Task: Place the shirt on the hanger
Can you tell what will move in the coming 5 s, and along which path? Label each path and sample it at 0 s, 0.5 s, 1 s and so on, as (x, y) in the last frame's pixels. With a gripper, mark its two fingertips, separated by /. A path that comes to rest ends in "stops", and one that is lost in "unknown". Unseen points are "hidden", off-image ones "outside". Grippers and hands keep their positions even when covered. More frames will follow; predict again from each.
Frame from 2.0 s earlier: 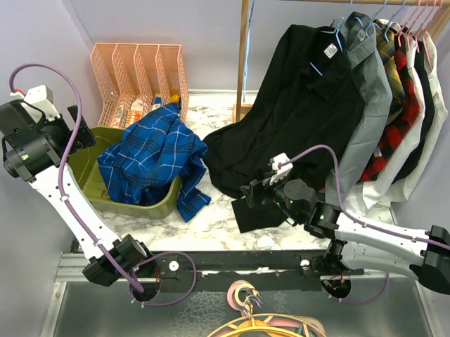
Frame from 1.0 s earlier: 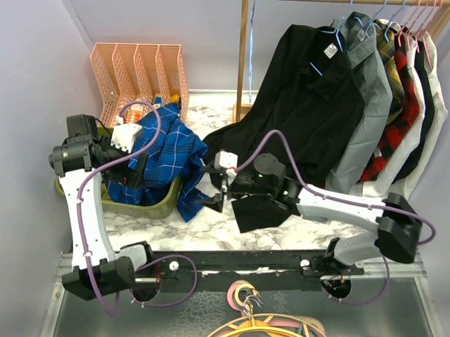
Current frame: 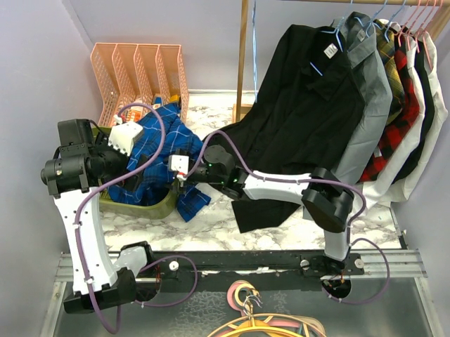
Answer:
blue plaid shirt: (154, 160) (162, 152) (173, 142) (178, 138) (180, 141) (180, 143) (182, 147) (183, 153) stops
light blue wire hanger: (255, 48) (253, 48) (251, 48) (249, 48) (252, 48) (253, 48) (252, 48) (255, 47) (264, 48) (250, 50) (249, 48)
left gripper: (123, 179)/(134, 191) (125, 178)/(135, 191) (133, 176)/(141, 190) (157, 172)/(161, 187) (169, 164)/(167, 181) (167, 143)/(165, 158) (157, 140)/(158, 151) (149, 138)/(152, 146) (149, 131)/(152, 138) (147, 130)/(150, 135) (148, 131)/(150, 134)
right gripper: (165, 158)/(163, 186) (173, 136)/(174, 143) (185, 95)/(186, 100) (195, 80)/(195, 84) (197, 83)/(198, 87) (200, 91)/(201, 95) (203, 101)/(206, 114) (212, 123)/(218, 145) (223, 141)/(216, 175) (200, 146)/(190, 174) (194, 148)/(185, 174)

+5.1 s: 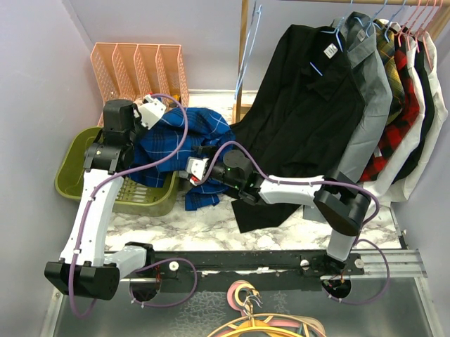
blue plaid shirt: (186, 152) (185, 152) (181, 152) (186, 160) (207, 179) (208, 184) (209, 183) (209, 183) (209, 182) (209, 177) (208, 166)
light blue wire hanger: (249, 47) (256, 51) (256, 50) (254, 48) (257, 49) (253, 49) (259, 49) (256, 50) stops
left gripper: (148, 131)/(150, 134) (147, 130)/(149, 133) (143, 125)/(146, 128) (154, 121)/(156, 124) (180, 128)/(181, 131) (184, 138)/(181, 143) (199, 149)/(190, 162) (226, 171)/(229, 183) (224, 166)/(227, 173) (206, 140)/(208, 143) (178, 110)/(180, 112)
right gripper: (193, 148)/(184, 174) (194, 148)/(187, 168) (192, 139)/(190, 152) (214, 133)/(215, 142) (252, 142)/(251, 145) (246, 156)/(246, 159) (252, 146)/(252, 149) (250, 146)/(250, 149) (252, 148)/(252, 151) (257, 144)/(257, 147) (259, 143)/(259, 146)

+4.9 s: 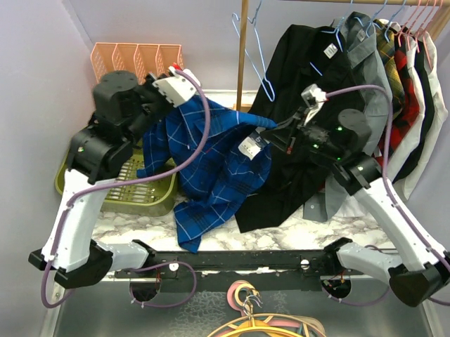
blue plaid shirt: (207, 163) (211, 176) (217, 185) stops
light blue wire hanger: (255, 51) (259, 50) (255, 51) (256, 51) (257, 51) (255, 50) (254, 48) (269, 45) (298, 78) (309, 136) (302, 176)
left gripper: (173, 107)/(175, 110) (194, 117)/(196, 119) (225, 120)/(227, 122) (215, 123)/(224, 130) (186, 135)/(200, 130) (172, 145)/(188, 131) (194, 157)/(210, 139) (223, 158)/(239, 145) (234, 167)/(252, 157) (235, 166)/(245, 161) (237, 153)/(242, 150)
right gripper: (261, 133)/(261, 136) (254, 177)/(254, 180) (250, 171)/(252, 176) (275, 134)/(287, 160) (256, 85)/(266, 106) (253, 66)/(260, 81) (257, 66)/(261, 73) (272, 65)/(275, 69) (302, 106)/(304, 109) (314, 162)/(315, 166) (309, 199)/(310, 202)

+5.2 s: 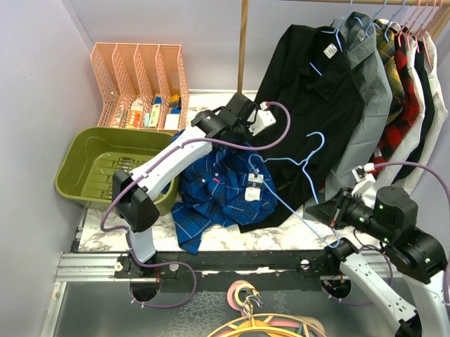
blue plaid shirt: (219, 185) (219, 184) (218, 183) (218, 181) (218, 179) (218, 177) (216, 176) (214, 174) (214, 176) stops
light blue wire hanger: (297, 185) (286, 173) (282, 162) (280, 152) (270, 140) (256, 132) (252, 133) (248, 139) (244, 143) (244, 144) (241, 142)
left gripper: (239, 146)/(242, 145) (241, 143)/(244, 142) (244, 139)/(247, 138) (247, 136)/(249, 134) (247, 131)/(250, 130) (245, 129)/(248, 127) (236, 137)/(238, 130) (223, 133)/(226, 115) (224, 127)/(232, 115) (228, 127)/(234, 118) (231, 124)/(234, 120)
right gripper: (305, 209)/(307, 211) (293, 195)/(294, 198) (289, 181)/(290, 184) (289, 170)/(290, 173) (278, 157)/(278, 160) (262, 147)/(263, 149) (261, 149)/(262, 152) (257, 156)/(258, 159) (253, 160)/(254, 163) (252, 161)/(253, 164) (259, 155)/(253, 161)

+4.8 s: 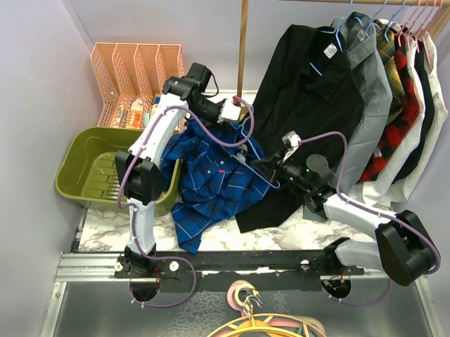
blue plaid shirt: (214, 178) (214, 177) (211, 163) (200, 156) (204, 155) (216, 153) (214, 159) (210, 158) stops
light blue wire hanger: (243, 145) (238, 135) (243, 108) (224, 97) (215, 104) (210, 116) (206, 120) (201, 115) stops
left gripper: (231, 126)/(235, 121) (231, 120)/(232, 117) (225, 101)/(226, 98) (200, 96)/(200, 94) (189, 105)/(189, 102) (181, 117)/(181, 114) (179, 120)/(179, 118) (174, 117)/(174, 114) stops
right gripper: (252, 161)/(252, 164) (274, 139)/(256, 154) (285, 161)/(273, 176) (236, 163)/(225, 186) (250, 137)/(241, 153) (285, 102)/(284, 108) (295, 124)/(274, 135) (230, 154)/(226, 175) (207, 151)/(203, 161) (202, 144)/(200, 148) (204, 143)/(203, 145)

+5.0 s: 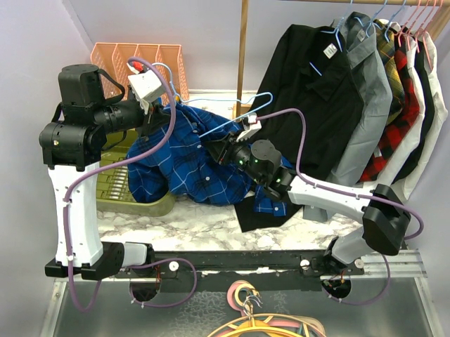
blue plaid shirt: (209, 158) (208, 159) (205, 160) (204, 162) (205, 163) (205, 162) (208, 163) (211, 164) (209, 160) (209, 161) (210, 172)
light blue wire hanger: (200, 116) (200, 118) (194, 125) (186, 128) (183, 134) (184, 132) (189, 127) (190, 130) (192, 124) (197, 125) (208, 146)
left gripper: (172, 117)/(172, 114) (173, 119)/(173, 116) (174, 122)/(174, 119) (173, 125)/(173, 122) (169, 130)/(169, 127) (171, 128)/(171, 125) (174, 123)/(174, 120) (176, 127)/(176, 124) (184, 117)/(184, 114) (193, 121)/(193, 118) (207, 143)/(207, 140)
right gripper: (204, 143)/(203, 145) (209, 144)/(208, 146) (238, 126)/(238, 129) (238, 123)/(238, 126) (240, 127)/(240, 130) (244, 131)/(244, 134) (248, 136)/(248, 139) (250, 137)/(250, 140) (236, 141)/(235, 147) (209, 128)/(197, 154) (257, 137)/(246, 176)

